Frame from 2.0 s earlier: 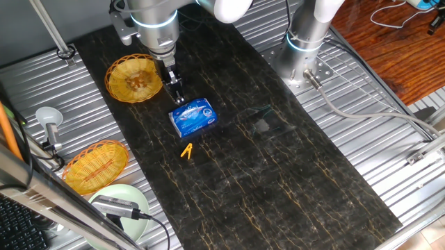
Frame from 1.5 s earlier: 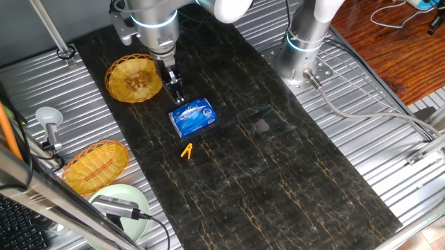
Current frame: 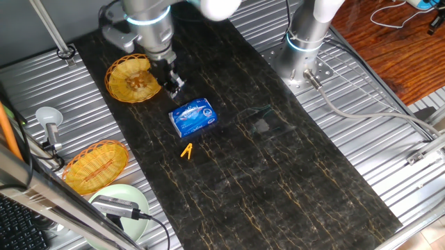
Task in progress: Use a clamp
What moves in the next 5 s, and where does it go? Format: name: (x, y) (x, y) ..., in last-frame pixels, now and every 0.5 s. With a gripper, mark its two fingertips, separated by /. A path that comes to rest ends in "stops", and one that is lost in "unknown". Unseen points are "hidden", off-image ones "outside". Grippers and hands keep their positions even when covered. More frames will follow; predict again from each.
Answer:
gripper: (172, 96)/(172, 96) (170, 105)/(170, 105) (171, 104)/(171, 104) (171, 104)/(171, 104) (171, 104)/(171, 104) (171, 105)/(171, 105) (179, 127)/(179, 127) (182, 142)/(181, 141) (193, 149)/(182, 146) (195, 152)/(183, 150) (193, 153)/(182, 150)

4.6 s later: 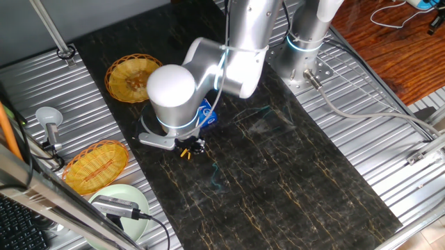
gripper: (194, 152)/(183, 150) (193, 153)/(181, 150) (195, 153)/(180, 150) (195, 153)/(179, 148) (193, 155)/(177, 150) (193, 159)/(176, 154) (193, 158)/(177, 154) (190, 158)/(179, 155) (190, 158)/(180, 155) (186, 157)/(183, 156) (184, 152)/(181, 152)

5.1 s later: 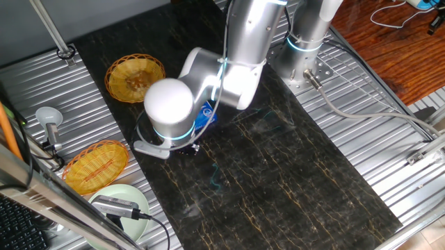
orange clothespin: (182, 148) (175, 143) (168, 138) (162, 133) (160, 126) stops
gripper: (183, 152)/(180, 151) (175, 148)/(172, 147) (169, 141)/(166, 140) (162, 137)/(159, 136) (159, 131)/(156, 130) (160, 126)/(157, 125) stops

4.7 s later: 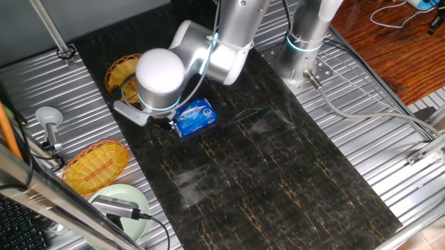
orange clothespin: (161, 123) (161, 123) hidden (152, 113) (142, 103) stops
gripper: (159, 126)/(157, 125) (159, 126)/(156, 124) (159, 127)/(157, 125) (150, 116)/(148, 114) (140, 108)/(137, 107) (140, 107)/(138, 105) (140, 107)/(138, 105) (140, 107)/(138, 105) (141, 106)/(137, 103) (144, 108)/(134, 99) (151, 109)/(140, 99)

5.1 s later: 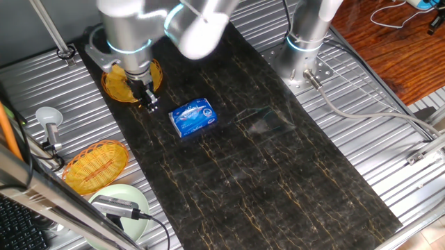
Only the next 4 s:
gripper: (151, 111)/(142, 102) (153, 124)/(153, 124) (159, 136)/(159, 136) (158, 133)/(158, 133) (158, 123)/(158, 123) (158, 124)/(158, 124) (160, 122)/(160, 122) stops

